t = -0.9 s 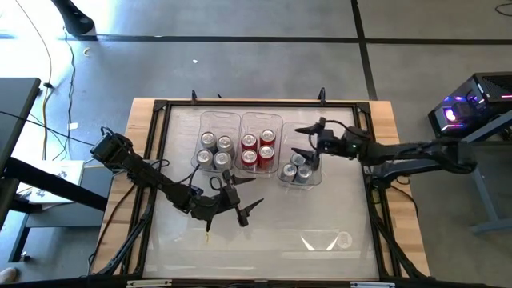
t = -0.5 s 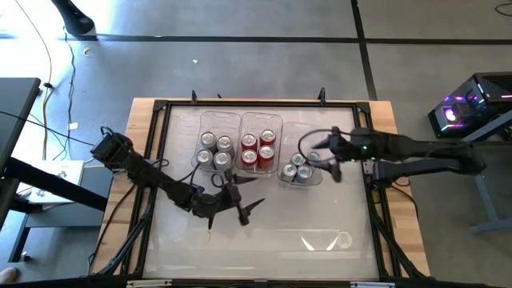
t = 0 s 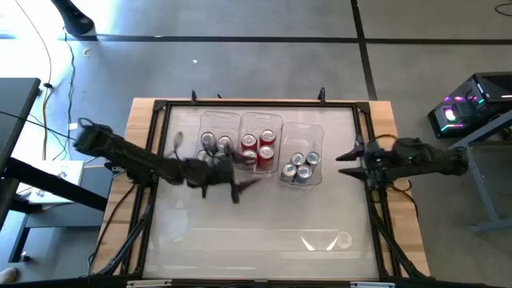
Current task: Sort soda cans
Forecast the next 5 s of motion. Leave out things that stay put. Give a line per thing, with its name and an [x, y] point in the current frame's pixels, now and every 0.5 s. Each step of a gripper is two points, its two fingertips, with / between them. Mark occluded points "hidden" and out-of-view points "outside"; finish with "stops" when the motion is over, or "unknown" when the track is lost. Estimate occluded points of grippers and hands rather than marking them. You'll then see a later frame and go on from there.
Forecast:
robot's left gripper: [259, 161]/[263, 180] [213, 140]/[217, 155] [201, 142]/[204, 156] [200, 148]/[202, 162] [203, 159]/[204, 166] [202, 151]/[202, 153] [201, 151]/[202, 153] stops
robot's right gripper: [336, 171]/[334, 160] [337, 167]/[335, 157] [328, 176]/[325, 166] [325, 181]/[323, 171] [322, 175]/[321, 165] stops

